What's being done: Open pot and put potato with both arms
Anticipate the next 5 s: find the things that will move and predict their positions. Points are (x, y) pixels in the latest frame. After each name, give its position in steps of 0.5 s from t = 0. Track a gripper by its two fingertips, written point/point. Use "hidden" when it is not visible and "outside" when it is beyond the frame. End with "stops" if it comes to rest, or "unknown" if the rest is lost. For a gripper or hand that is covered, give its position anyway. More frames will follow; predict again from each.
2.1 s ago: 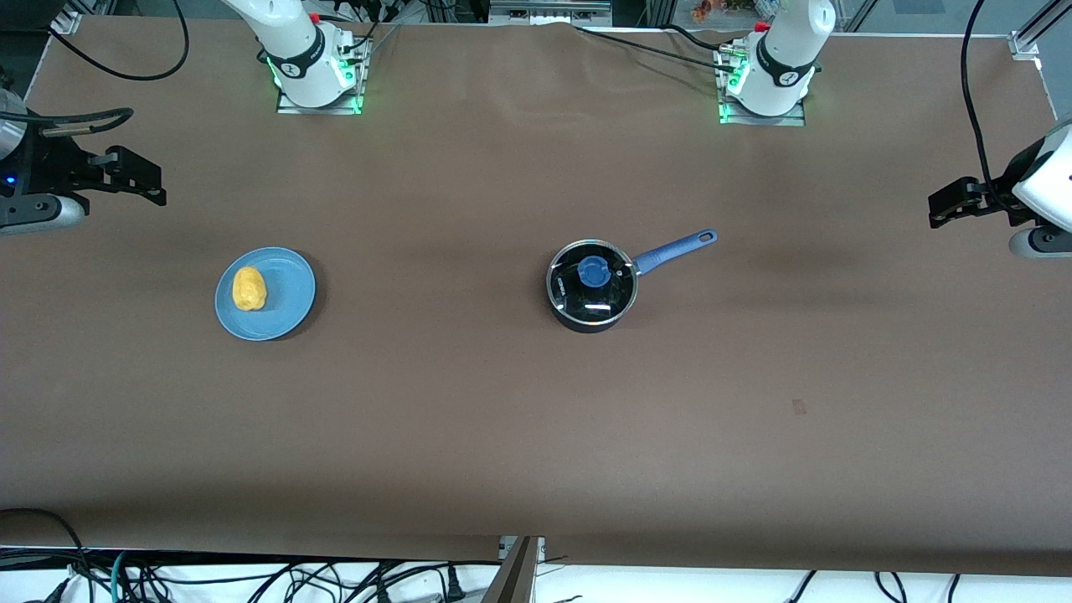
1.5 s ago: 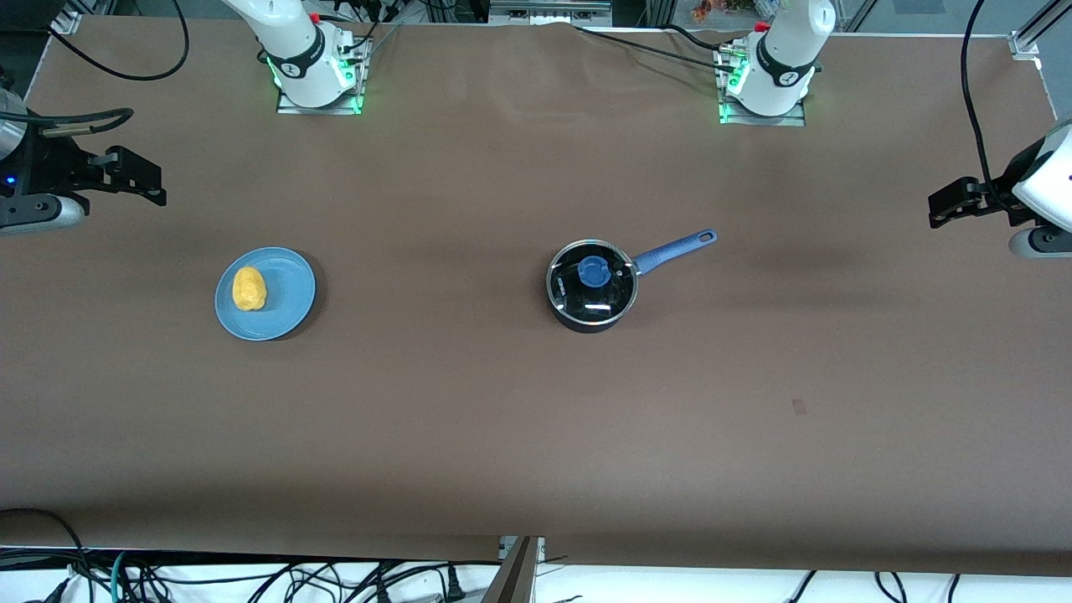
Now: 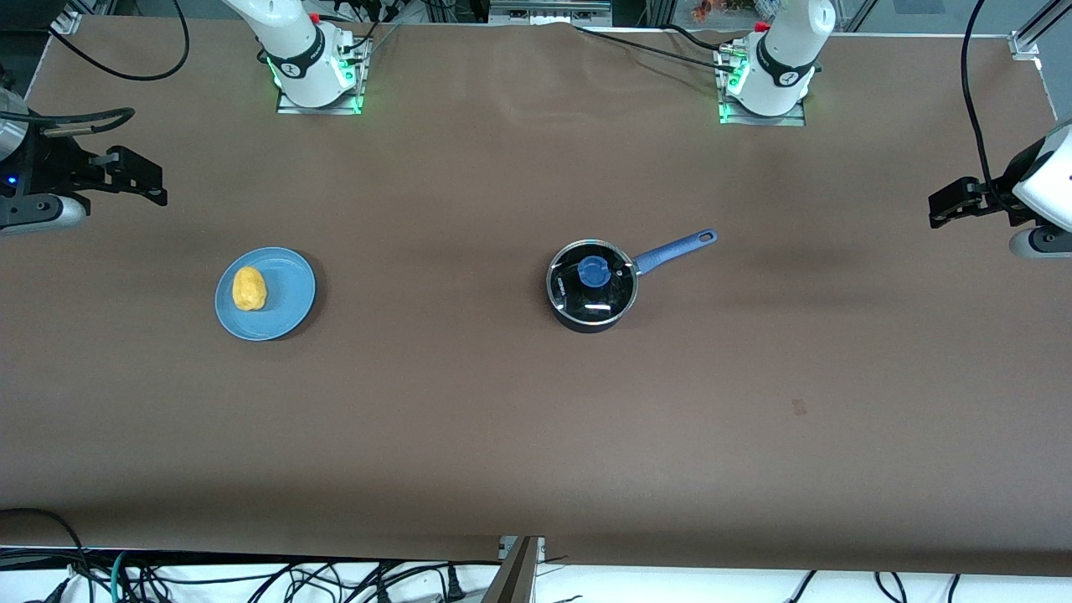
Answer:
robot's left gripper: (935, 219)/(1009, 216) (936, 219)/(1010, 216) (936, 219)/(1010, 216) (936, 219)/(1010, 216) (935, 219)/(1009, 216) (930, 224)/(1005, 222) (921, 225)/(997, 225) (885, 218)/(953, 222) (800, 212)/(860, 223) (729, 215)/(784, 220) (598, 233)/(646, 228)
robot's right gripper: (91, 208)/(161, 199) (92, 208)/(162, 199) (94, 209)/(163, 200) (101, 209)/(171, 199) (104, 210)/(173, 199) (104, 210)/(174, 199) (104, 210)/(174, 199) (104, 210)/(174, 199) (112, 217)/(181, 206) (145, 256)/(209, 245) (169, 276)/(229, 266)

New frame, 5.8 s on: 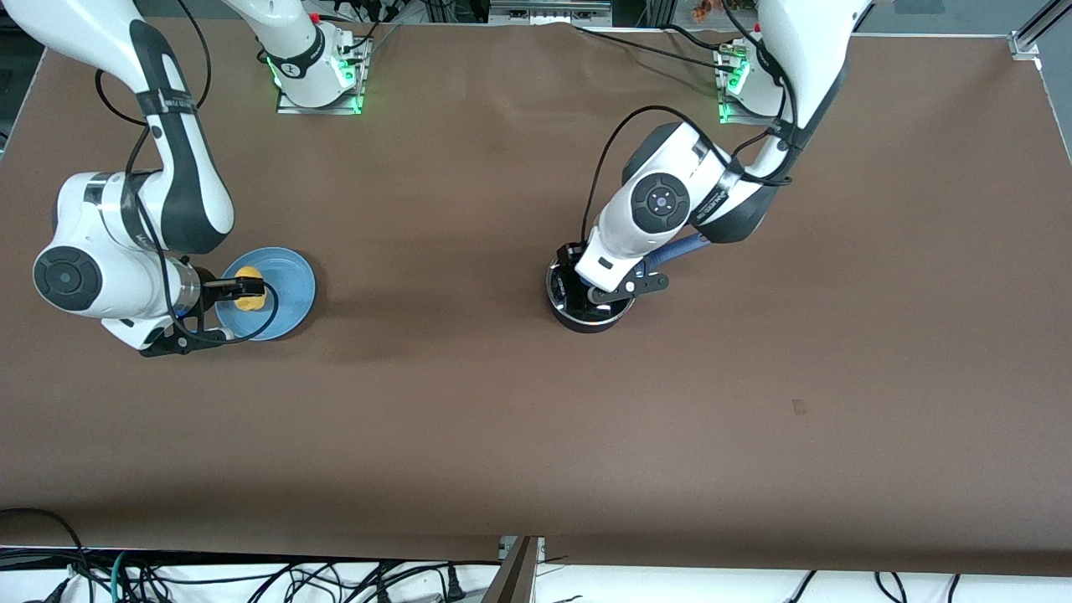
yellow potato: (250, 288) (250, 288) (250, 288) (250, 288) (250, 288) (250, 288) (248, 292) (241, 303) (296, 311) (419, 291) (511, 283)
glass lid with blue knob: (591, 281) (591, 281) (591, 281) (592, 281) (606, 275) (674, 277) (768, 300) (794, 280) (798, 277) (790, 297) (787, 303)
robot's left gripper: (572, 255)/(617, 245) (572, 265)/(608, 257) (576, 265)/(605, 260) (577, 266)/(605, 260) (591, 252)/(622, 246) (665, 263)/(698, 260) (780, 283)/(812, 289) (799, 245)/(831, 252) (792, 249)/(820, 257) (790, 274)/(817, 283) (788, 285)/(831, 300)
robot's right gripper: (206, 298)/(255, 291) (207, 299)/(254, 292) (219, 297)/(264, 290) (224, 297)/(267, 290) (226, 299)/(270, 292) (230, 299)/(270, 292) (238, 299)/(265, 294) (226, 313)/(255, 308) (271, 326)/(303, 318) (407, 293)/(439, 291) (506, 284)/(536, 284)

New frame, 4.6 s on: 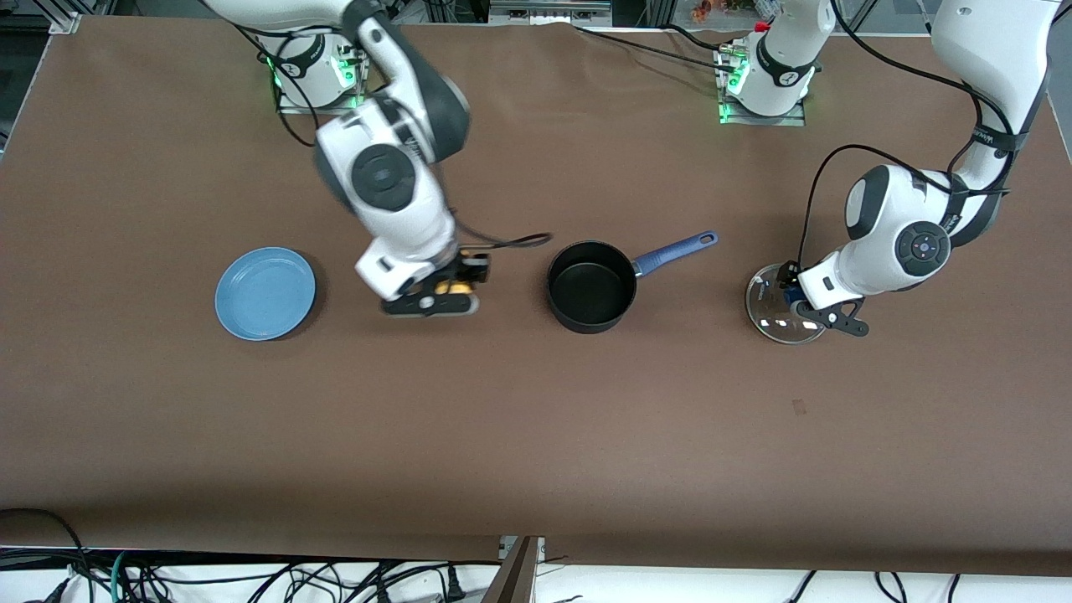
yellow potato: (452, 285) (531, 282) (570, 283) (586, 286) (589, 293) (593, 299) stops
robot's left gripper: (786, 277)/(817, 288) (796, 291)/(841, 306) (848, 272)/(902, 288) (862, 223)/(923, 243) (863, 196)/(931, 214) (854, 196)/(921, 210) (873, 195)/(939, 204) (864, 198)/(931, 201) (858, 200)/(925, 199) (906, 199)/(973, 201) (913, 204)/(982, 208)
robot's right gripper: (436, 286)/(468, 285) (522, 287)/(552, 287) (570, 284)/(599, 285) (573, 289)/(601, 291) (561, 290)/(605, 292) (525, 298)/(575, 300) (412, 313)/(468, 307) (237, 304)/(300, 289) (139, 237)/(209, 226) (90, 201)/(164, 194) (105, 191)/(176, 184)

